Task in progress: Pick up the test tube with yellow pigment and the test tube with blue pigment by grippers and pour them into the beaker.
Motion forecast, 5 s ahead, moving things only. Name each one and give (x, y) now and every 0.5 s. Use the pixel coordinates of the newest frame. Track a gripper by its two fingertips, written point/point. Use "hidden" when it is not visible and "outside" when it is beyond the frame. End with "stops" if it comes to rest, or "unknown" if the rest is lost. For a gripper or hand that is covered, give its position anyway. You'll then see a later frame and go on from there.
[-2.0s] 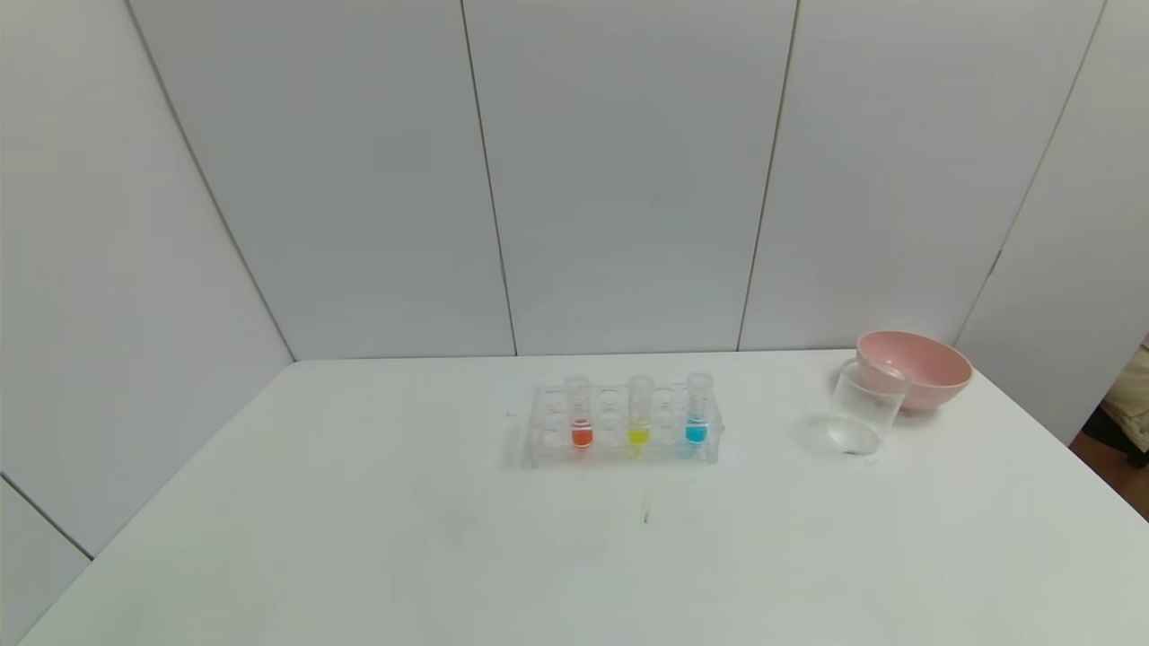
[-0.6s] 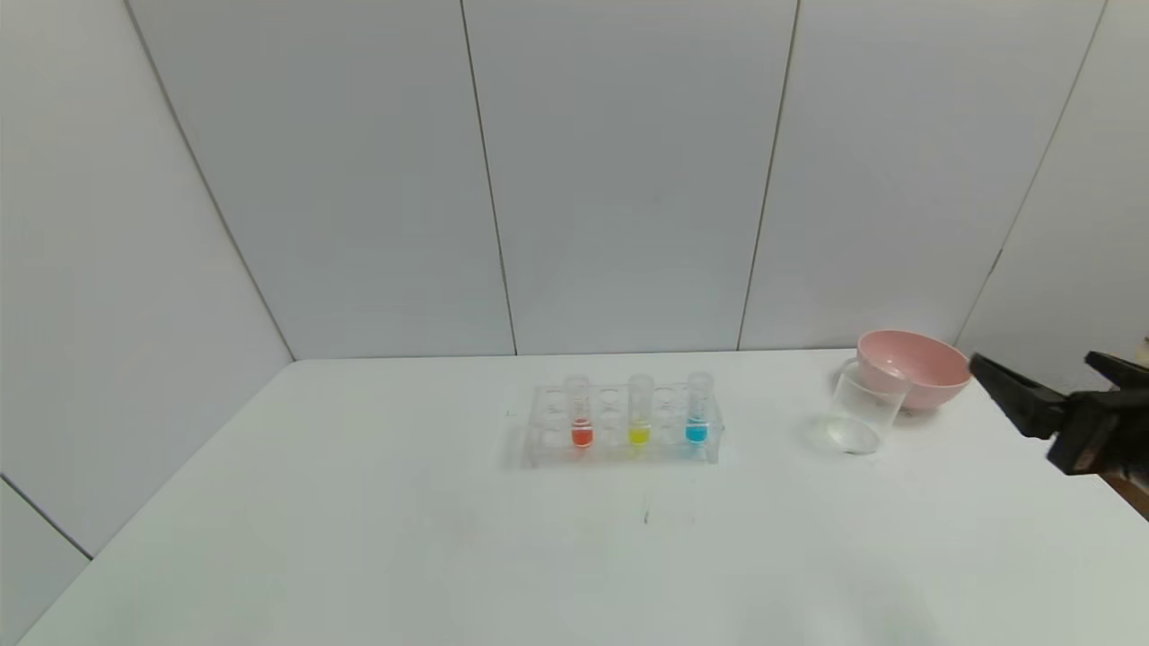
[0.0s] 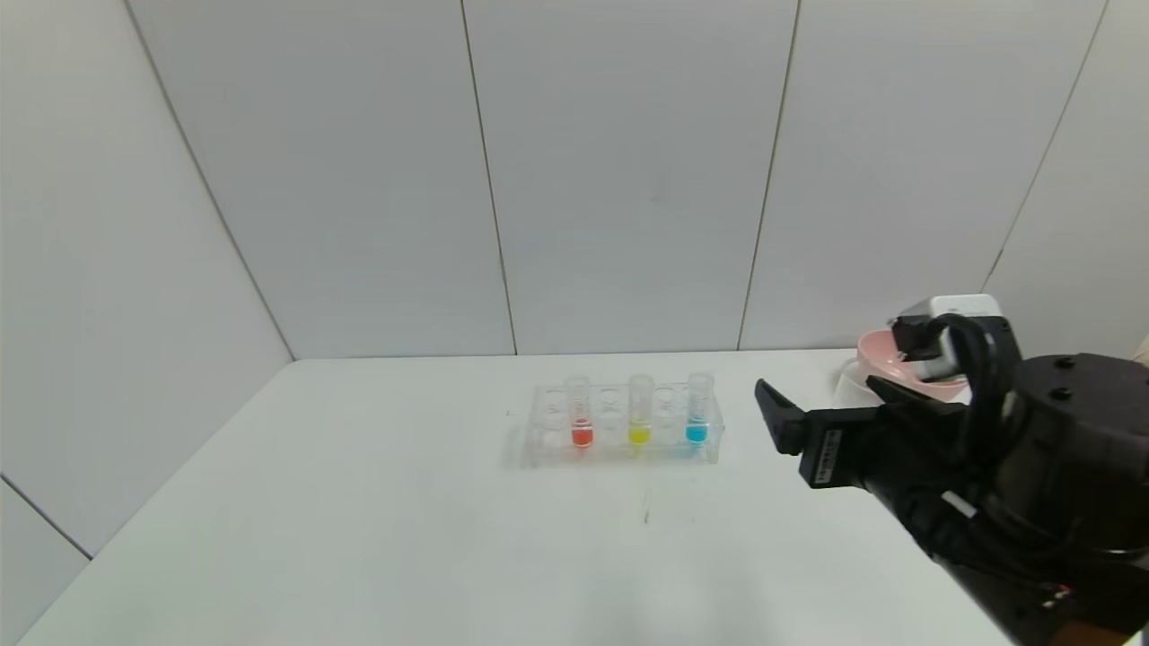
robot's right gripper: (758, 394)/(863, 388) (646, 419)/(745, 410) (614, 415)/(705, 407) (604, 403)/(687, 398) (601, 385)/(678, 379) (599, 384)/(673, 378) (605, 384)/(678, 379) (607, 384)/(678, 380) (608, 386)/(678, 383) (610, 392)/(679, 388) (622, 395)/(666, 393)

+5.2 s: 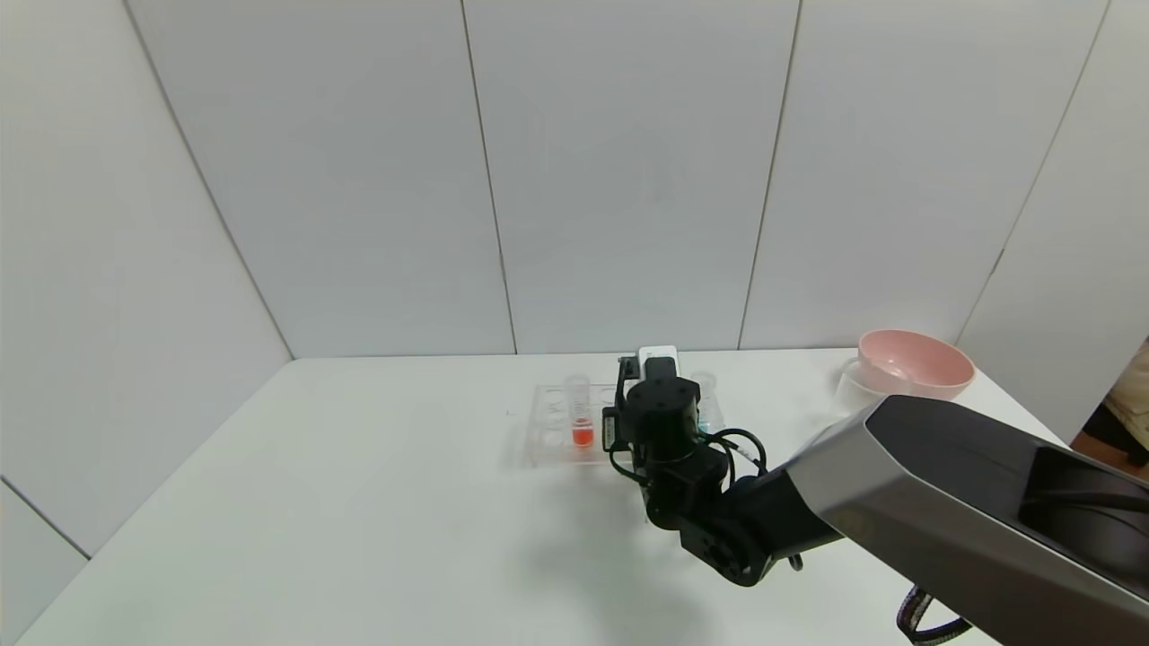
test tube with yellow pigment: hidden hidden hidden hidden hidden (754, 339) (859, 349) (976, 342) (995, 325) (975, 314) (952, 328)
robot's right gripper: (629, 396)/(659, 394) (632, 395)/(654, 394) (629, 378)/(652, 376) (627, 350)/(651, 348) (631, 336)/(656, 334) (667, 320)/(692, 314) (821, 346)/(837, 337) (959, 344)/(971, 332) (952, 320)/(963, 310) (934, 318)/(944, 307) (913, 336)/(923, 323)

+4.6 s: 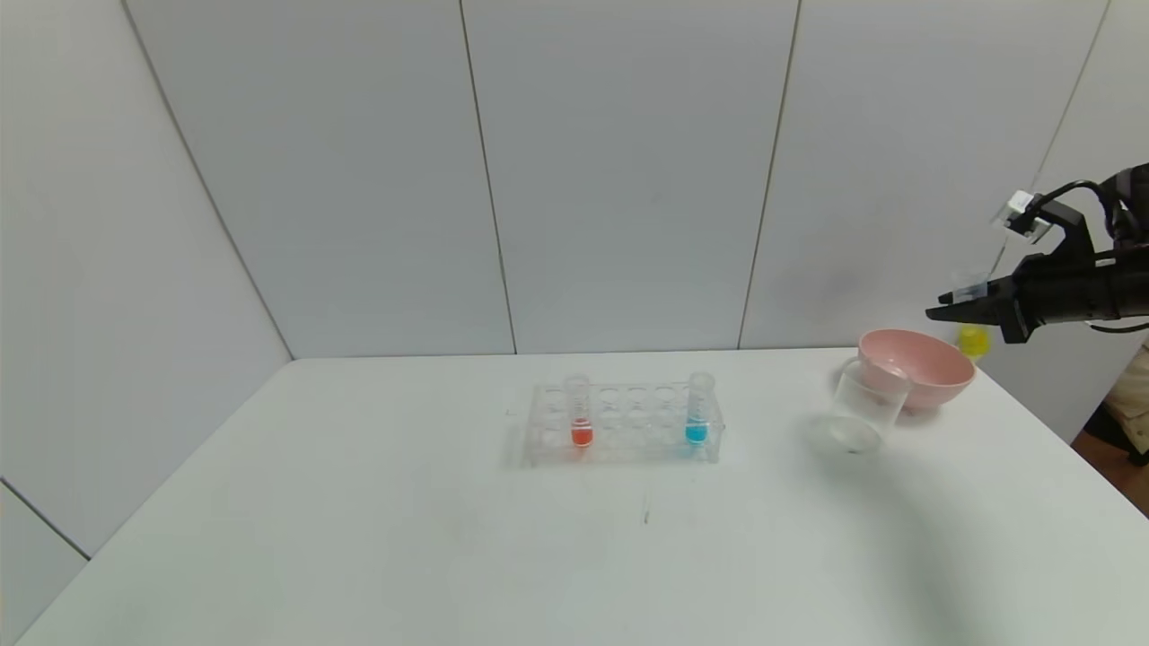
test tube with yellow pigment: (971, 312) (947, 332) (962, 337) (962, 342) (960, 346) (958, 358) (959, 367) (960, 366) (962, 359) (970, 350) (978, 341)
robot's right gripper: (931, 319)/(941, 308) (912, 341)/(921, 328) (934, 357)/(940, 339) (942, 371)/(947, 352) (944, 381)/(946, 360) (942, 389)/(942, 368) (935, 393)/(935, 371) (939, 391)/(939, 369) (941, 385)/(940, 362) (949, 379)/(947, 356) (957, 370)/(953, 347)

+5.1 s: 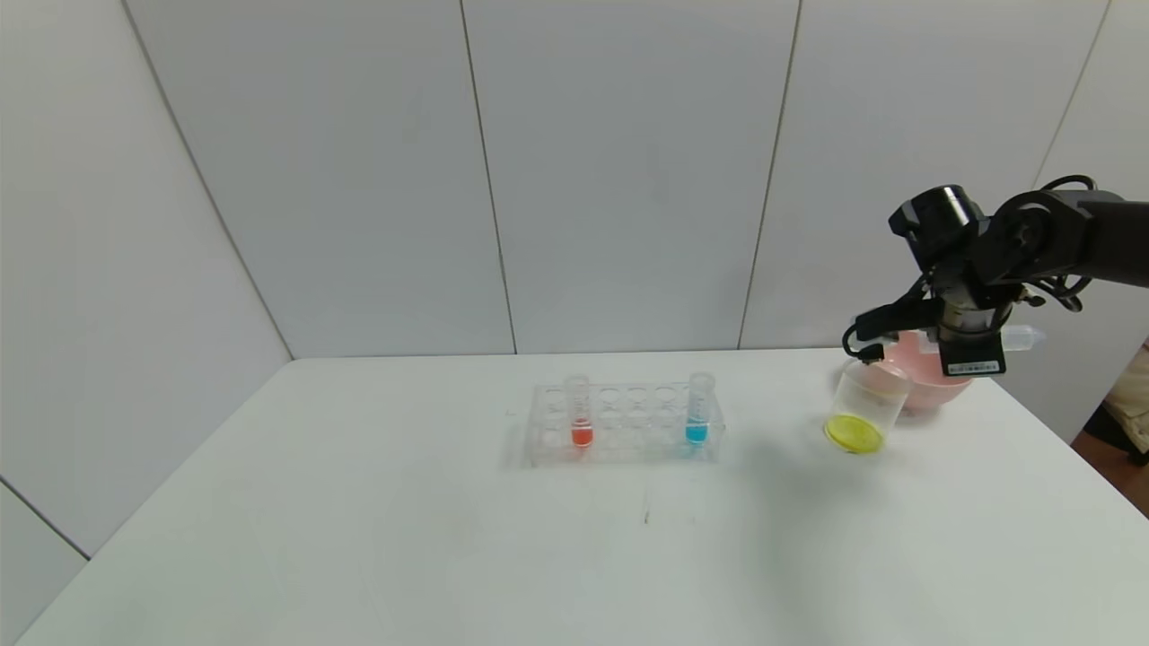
test tube with yellow pigment: (980, 339) (971, 332) (966, 310) (978, 269) (986, 263) (968, 297) (936, 312) (906, 329) (903, 363) stops
robot's right gripper: (962, 365)/(958, 342) (957, 359)/(953, 335) (927, 336)/(938, 318) (944, 256)/(965, 252) (964, 262)/(987, 260) (931, 288)/(951, 287) (899, 293)/(918, 292) (879, 305)/(903, 304) (862, 300)/(907, 297) (820, 282)/(876, 279) (785, 298)/(854, 295)

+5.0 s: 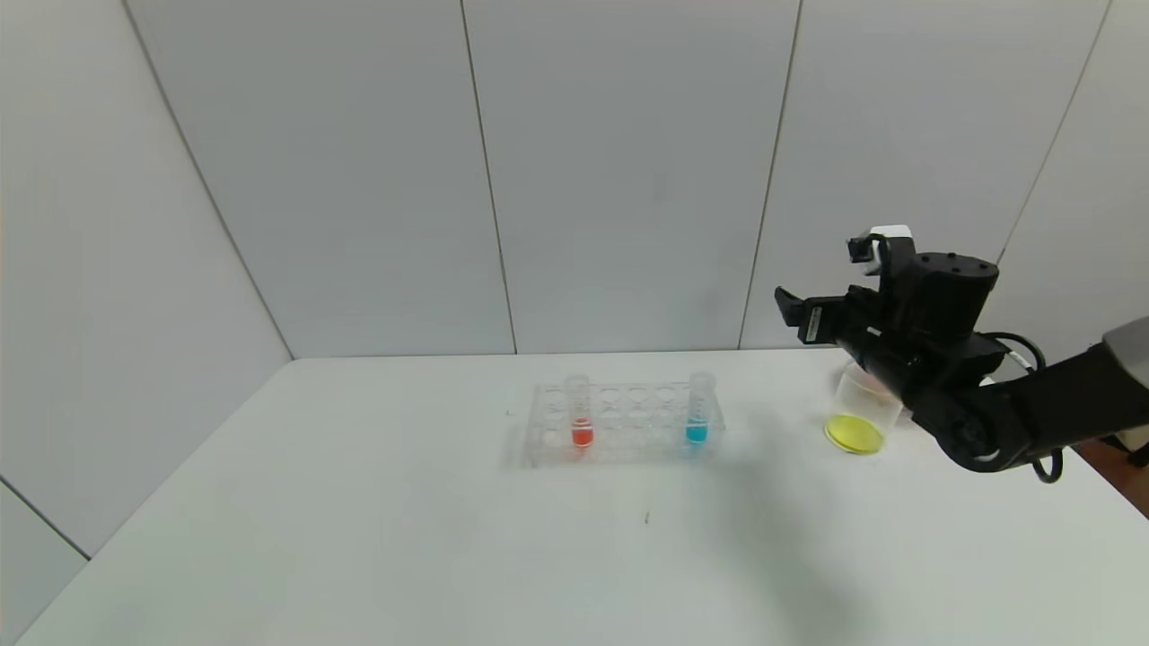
test tube with blue pigment: (698, 413) (698, 413) (698, 413) (698, 413) (698, 413) (698, 413) (698, 413) (698, 413) (701, 404) (712, 371) (746, 347)
robot's right gripper: (785, 298)/(854, 295) (757, 354)/(838, 349) (698, 403)/(784, 398) (674, 423)/(756, 416) (673, 400)/(750, 396) (674, 395)/(746, 392) (682, 396)/(731, 394) (697, 398)/(716, 397) (694, 393)/(714, 392) (703, 352)/(724, 351) (707, 335)/(730, 333)

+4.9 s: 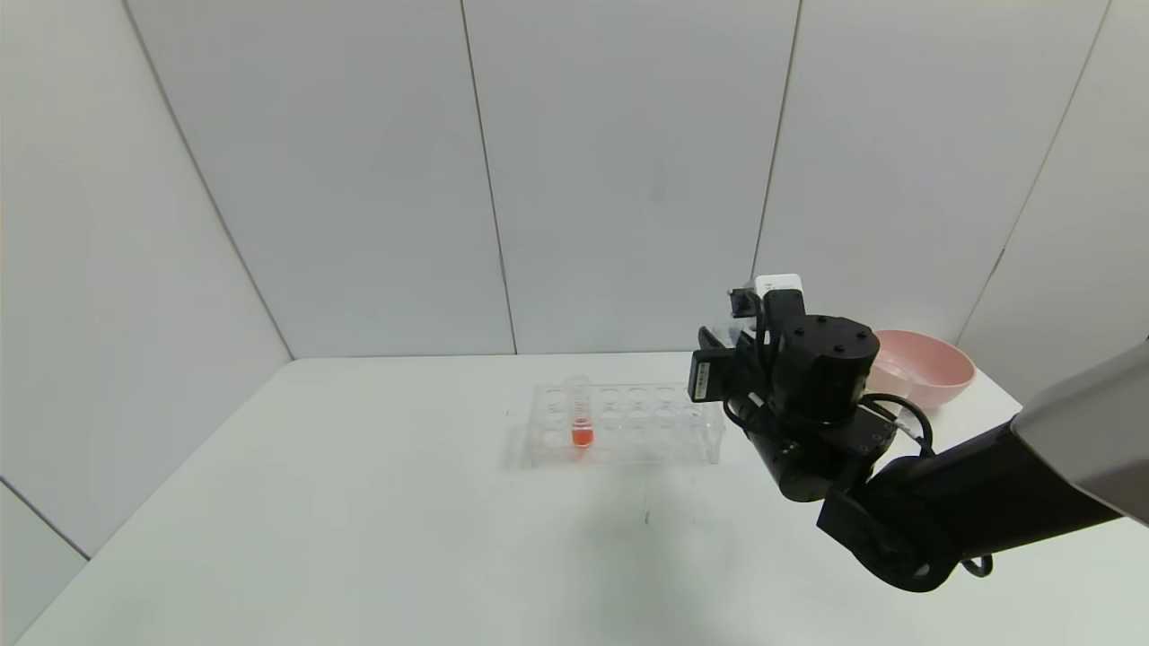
test tube with blue pigment: (724, 350) (806, 338) (885, 328) (934, 324) (983, 320) (981, 327) (960, 338) (956, 341) (964, 338) stops
robot's right gripper: (707, 337)/(729, 336) (741, 334)/(760, 330) (878, 329)/(890, 321) (971, 348)/(979, 335) (976, 327)/(983, 314) (951, 336)/(958, 324) (931, 357)/(937, 343) (926, 355)/(931, 338) (941, 356)/(944, 337) stops

